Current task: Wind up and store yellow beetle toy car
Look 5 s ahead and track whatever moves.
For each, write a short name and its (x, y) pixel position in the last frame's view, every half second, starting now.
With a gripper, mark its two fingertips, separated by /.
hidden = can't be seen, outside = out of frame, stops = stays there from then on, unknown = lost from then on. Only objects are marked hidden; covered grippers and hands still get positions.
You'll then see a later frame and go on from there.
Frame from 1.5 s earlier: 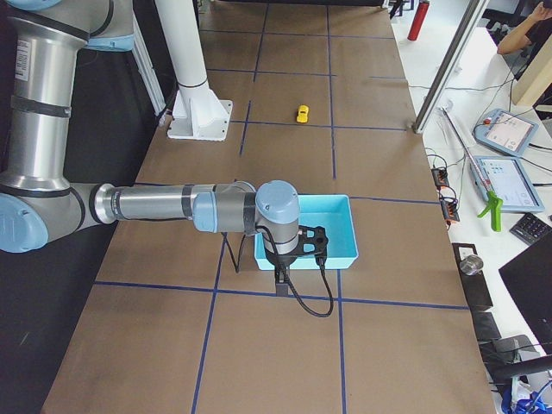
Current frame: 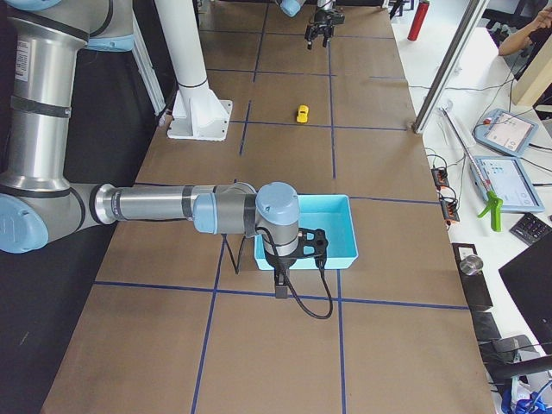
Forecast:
robot's left gripper: (322, 56)/(308, 57) (313, 85)/(295, 86) (318, 104)/(298, 103) (317, 113)/(298, 111) (314, 114)/(296, 112) (313, 116)/(295, 114) (311, 119)/(293, 117) (306, 122)/(295, 121) (310, 120)/(300, 119) (314, 121)/(303, 120) (314, 124)/(303, 124)

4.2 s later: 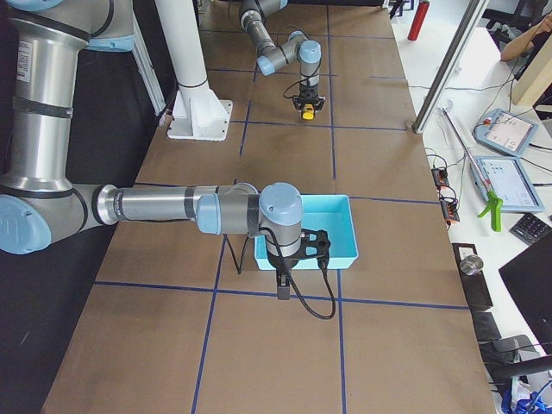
robot's left gripper: (312, 119)/(302, 118) (314, 122)/(303, 122) (314, 125)/(303, 125) stops

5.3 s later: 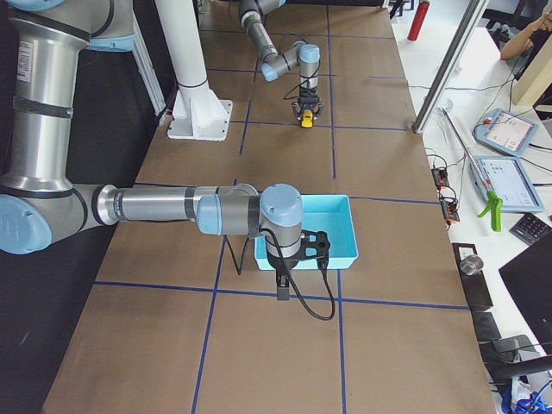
yellow beetle toy car: (307, 118) (306, 115) (305, 111) (304, 109) (303, 112) (302, 117) (299, 129) (295, 163) (292, 191) hidden hidden
robot's left gripper: (311, 127)/(301, 127) (311, 125)/(301, 125) (309, 121)/(299, 120) (308, 117)/(298, 116) (307, 114)/(297, 114) (307, 113)/(296, 113) (310, 112)/(293, 111) (311, 111)/(293, 110) (311, 110)/(294, 109) (326, 92)/(309, 94) (337, 71)/(321, 75)
robot's right gripper: (285, 265)/(284, 295) (285, 265)/(284, 296) (285, 265)/(284, 296) (285, 265)/(284, 295) (285, 265)/(284, 295) (285, 265)/(284, 296) (285, 265)/(284, 296) (285, 265)/(285, 295) (285, 265)/(284, 295) (287, 254)/(288, 284) (293, 230)/(301, 256)

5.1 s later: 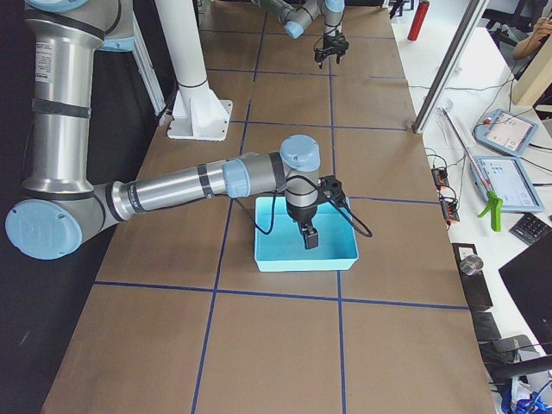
robot's left gripper: (337, 69)/(321, 73) (342, 52)/(328, 57) (337, 19)/(330, 27) outside/(322, 3) outside stops
robot's right gripper: (295, 226)/(305, 251) (302, 210)/(317, 233) (305, 194)/(321, 215) (298, 168)/(316, 186) (291, 160)/(315, 171) (282, 162)/(306, 167) (285, 178)/(309, 180) (286, 187)/(309, 188) (280, 187)/(302, 188) (278, 190)/(300, 191) (278, 191)/(299, 192)

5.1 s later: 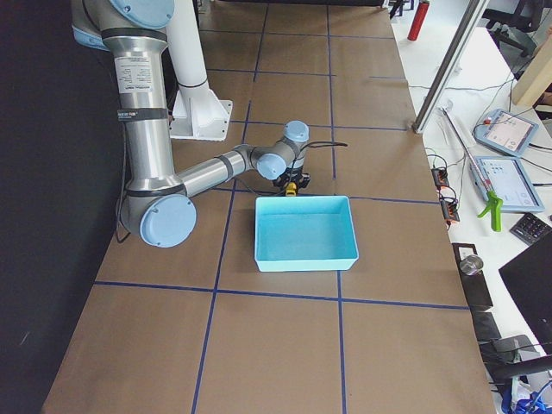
yellow beetle toy car: (291, 191) (290, 182) (289, 172) (288, 190) (288, 217) (290, 224) (292, 231) (293, 235) (293, 235) (293, 235) hidden
robot's right gripper: (278, 191)/(299, 192) (284, 185)/(295, 186) (284, 166)/(295, 166) (285, 187)/(298, 187) (283, 216)/(296, 216) (289, 231)/(301, 232) (288, 230)/(301, 231) (281, 225)/(305, 227) (290, 215)/(316, 224) (286, 233)/(305, 257) (276, 262)/(281, 292)

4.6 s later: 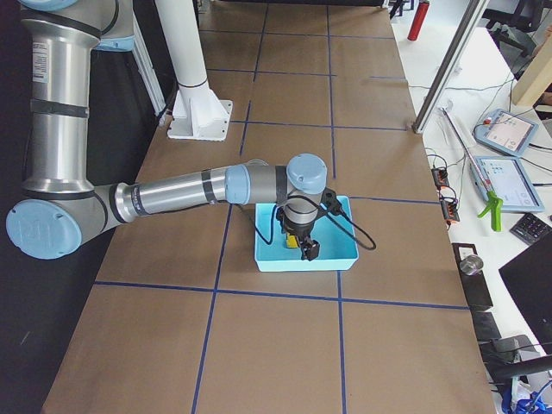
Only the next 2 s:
robot's right gripper: (285, 237)/(301, 262) (275, 265)/(278, 297) (277, 273)/(277, 305) (283, 276)/(285, 308) (291, 273)/(293, 304)

